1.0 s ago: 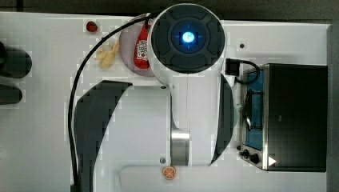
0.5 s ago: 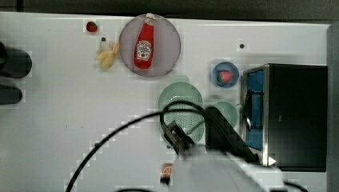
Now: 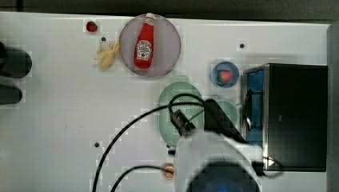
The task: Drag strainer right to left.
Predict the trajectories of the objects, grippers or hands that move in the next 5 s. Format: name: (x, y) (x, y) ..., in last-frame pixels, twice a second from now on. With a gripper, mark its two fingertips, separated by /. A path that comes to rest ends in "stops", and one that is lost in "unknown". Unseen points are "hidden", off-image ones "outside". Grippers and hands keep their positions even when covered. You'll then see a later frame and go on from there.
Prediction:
green oval strainer: (181, 113) (181, 113) (181, 113) (181, 113) (177, 113) (160, 114) (142, 114) (118, 114) (115, 111) (94, 112) (83, 113)
gripper: (204, 154)/(181, 123) (189, 144)/(177, 120) (180, 127)/(174, 104) (178, 130)/(175, 109) (167, 132)/(163, 111) (154, 130)/(153, 109) (128, 131)/(127, 109) (113, 130)/(111, 109) (101, 124)/(101, 103) (80, 128)/(80, 107) (62, 131)/(61, 109)

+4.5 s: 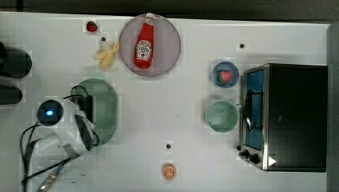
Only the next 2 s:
green oval strainer: (95, 112) (83, 113) (72, 114) stops
gripper: (81, 128)/(81, 107) (62, 131)/(61, 109) (63, 128)/(63, 107) (71, 125)/(65, 104) (103, 103)/(87, 76)

